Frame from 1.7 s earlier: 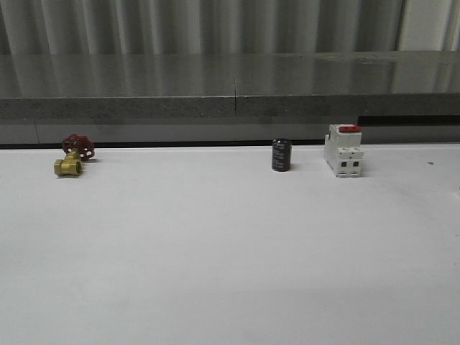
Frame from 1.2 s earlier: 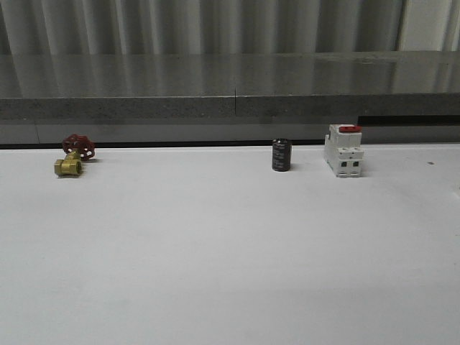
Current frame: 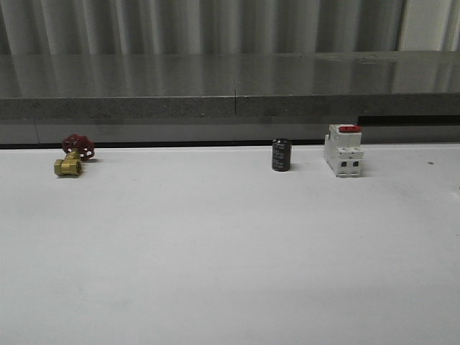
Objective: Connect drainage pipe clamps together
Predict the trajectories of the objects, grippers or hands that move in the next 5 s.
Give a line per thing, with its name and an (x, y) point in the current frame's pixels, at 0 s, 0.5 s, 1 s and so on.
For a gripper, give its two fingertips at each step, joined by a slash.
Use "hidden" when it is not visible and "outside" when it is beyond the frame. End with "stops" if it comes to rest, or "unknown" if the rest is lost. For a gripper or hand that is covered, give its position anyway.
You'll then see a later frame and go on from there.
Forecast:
white half-ring pipe clamp: hidden hidden hidden hidden hidden hidden (56, 129) (98, 161) (139, 193) (157, 204) (157, 224)
robot's left gripper: outside outside outside outside outside outside (23, 142)/(39, 140) (120, 208)/(135, 207) (123, 216)/(138, 214) (125, 213)/(140, 211) (124, 232)/(139, 231)

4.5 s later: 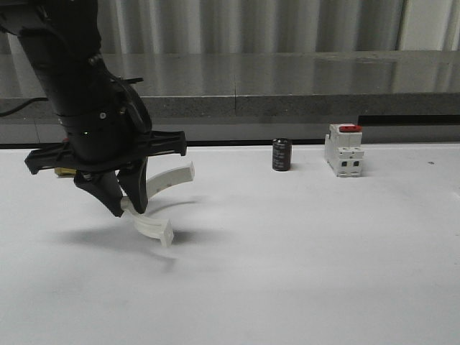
white half-ring pipe clamp: (157, 204) (157, 224) (158, 230) stops
robot's left gripper: (125, 213)/(140, 211) (124, 232)/(139, 231) (113, 232)/(156, 228) (107, 188)/(164, 185) outside/(32, 41) outside outside outside stops

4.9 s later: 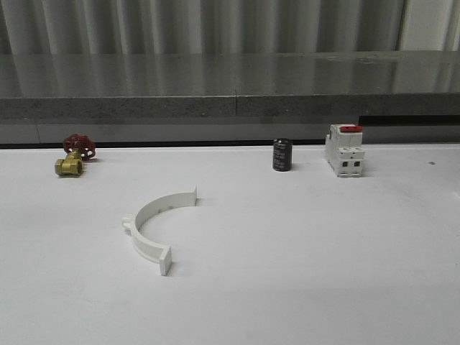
white half-ring pipe clamp: hidden hidden hidden hidden hidden hidden (421, 137) (321, 174) (237, 206) (222, 221) (214, 228)
robot's right gripper: outside outside outside outside outside outside (437, 138)/outside (308, 183)/(327, 185) (248, 209)/(265, 211) (240, 222)/(258, 224) (230, 231)/(248, 235)

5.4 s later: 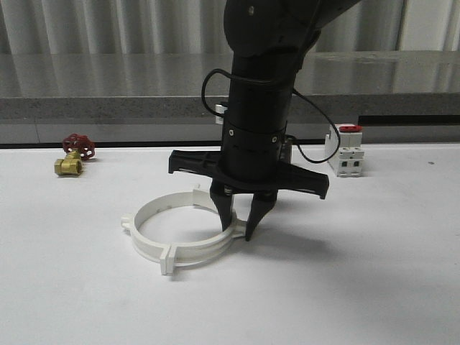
robot's right gripper: (228, 236)/(245, 239) (217, 230)/(244, 237) (213, 221)/(249, 227) (302, 50)/(339, 55) outside outside outside outside outside outside outside

